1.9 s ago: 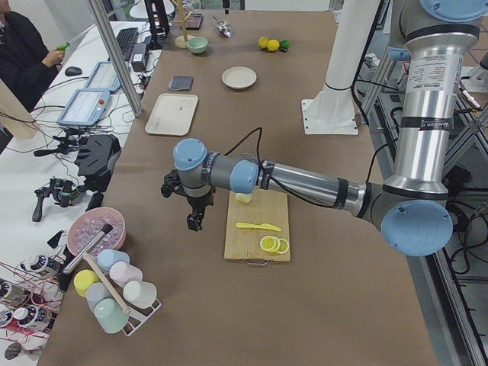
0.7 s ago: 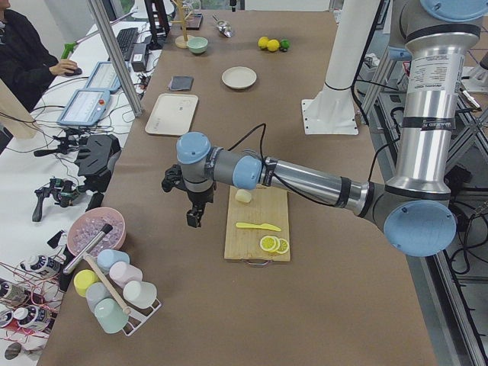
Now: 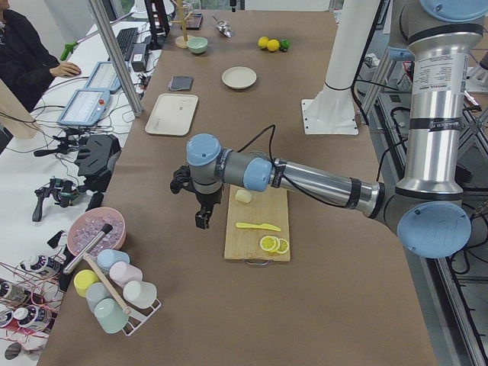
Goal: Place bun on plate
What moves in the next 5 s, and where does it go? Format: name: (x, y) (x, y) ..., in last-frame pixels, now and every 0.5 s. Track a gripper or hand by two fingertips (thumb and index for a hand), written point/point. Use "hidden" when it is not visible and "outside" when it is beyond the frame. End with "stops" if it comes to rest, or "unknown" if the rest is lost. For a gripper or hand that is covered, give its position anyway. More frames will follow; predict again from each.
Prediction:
human hand: (75, 73)/(81, 70) (105, 49)/(111, 46) (105, 37)/(110, 36) (83, 35)/(87, 36) (65, 53)/(69, 54) (59, 66)/(63, 66) stops
robot's left gripper: (206, 226)/(217, 204) (206, 226)/(218, 204) (206, 225)/(218, 203) (206, 225)/(218, 203) (206, 225)/(217, 203) (206, 222)/(215, 199) (206, 222)/(215, 199) (206, 222)/(215, 200) (206, 222)/(215, 199) (206, 222)/(215, 199) (206, 216)/(211, 193)
robot's right gripper: (235, 12)/(234, 6) (236, 12)/(234, 7) (236, 13)/(234, 7) (236, 15)/(234, 10) (235, 19)/(233, 14) (231, 34)/(229, 29) (234, 51)/(232, 45) (237, 63)/(235, 58) (237, 68)/(235, 63) (236, 69)/(235, 68) (234, 68)/(234, 68)

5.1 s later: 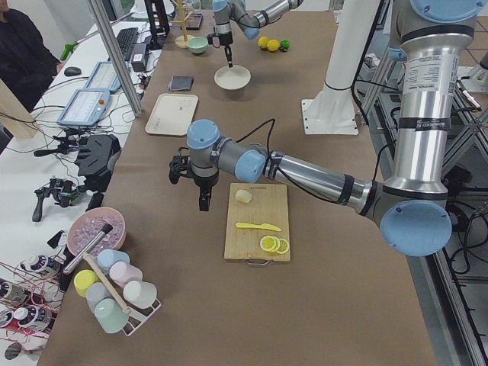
cream round plate: (233, 77) (239, 88) (245, 100) (250, 106) (255, 111) stops
pale bun: (243, 196) (243, 196) (243, 196) (243, 196) (243, 196) (243, 196) (242, 192) (239, 177) (241, 159) (247, 139) (252, 119)
robot's left gripper: (206, 210)/(210, 188) (215, 193)/(218, 174) (228, 192)/(233, 175) (236, 197)/(241, 180) (238, 200)/(243, 184) (240, 203)/(244, 189) (242, 203)/(244, 195) (240, 188)/(241, 184) (231, 148)/(232, 144) (243, 118)/(243, 114) (253, 112)/(253, 109)
robot's right gripper: (232, 67)/(232, 67) (234, 76)/(234, 76) (244, 89)/(244, 89) (250, 95)/(250, 95) (253, 100)/(253, 100) (253, 103)/(253, 102) (246, 101)/(246, 96) (231, 85)/(232, 80) (220, 62)/(222, 58) (218, 49)/(219, 45) (219, 45)/(220, 41)

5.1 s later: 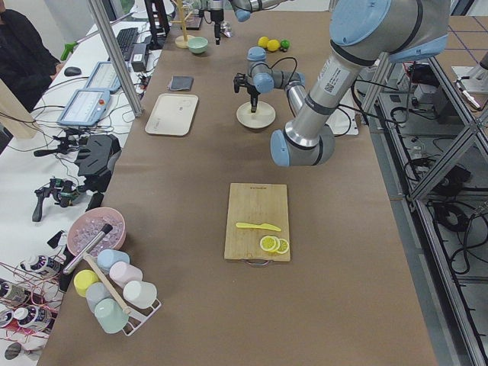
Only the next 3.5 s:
robot's left gripper: (254, 113)/(254, 110) (254, 117)/(254, 112) (245, 119)/(246, 107) (218, 140)/(224, 127) (192, 188)/(204, 171) (191, 227)/(203, 205) (195, 233)/(206, 211) (196, 231)/(207, 208)
robot's right gripper: (219, 45)/(220, 41) (220, 45)/(221, 41) (219, 43)/(220, 39) (217, 30)/(218, 25) (223, 14)/(222, 9) (226, 12)/(225, 6) stops

